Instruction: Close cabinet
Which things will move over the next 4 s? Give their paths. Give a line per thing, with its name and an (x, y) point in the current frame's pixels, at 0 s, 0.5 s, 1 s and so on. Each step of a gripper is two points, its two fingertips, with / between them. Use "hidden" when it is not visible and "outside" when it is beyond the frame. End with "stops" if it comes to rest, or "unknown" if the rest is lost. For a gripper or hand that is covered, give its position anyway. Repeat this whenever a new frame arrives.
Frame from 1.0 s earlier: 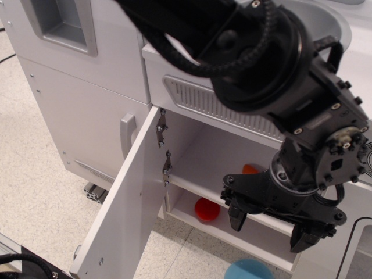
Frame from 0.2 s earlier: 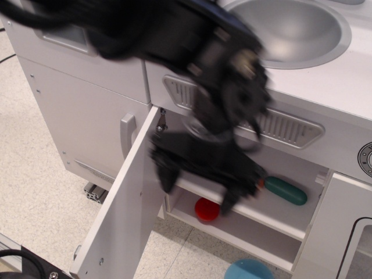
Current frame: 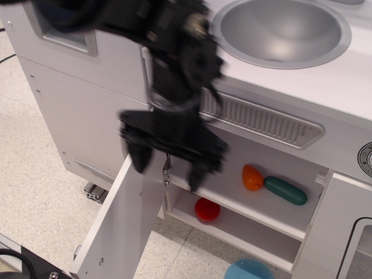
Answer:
white cabinet door: (127, 219) (127, 219) (127, 219) (162, 217) (211, 209) (212, 208) (212, 208) (220, 202) (227, 195)
black robot gripper: (139, 172)/(194, 191) (118, 164)/(164, 180) (115, 172)/(159, 188) (153, 195)/(200, 211) (209, 216)/(262, 230) (196, 224)/(248, 246) (146, 226)/(189, 249) (171, 224)/(214, 244) (196, 223)/(238, 238)

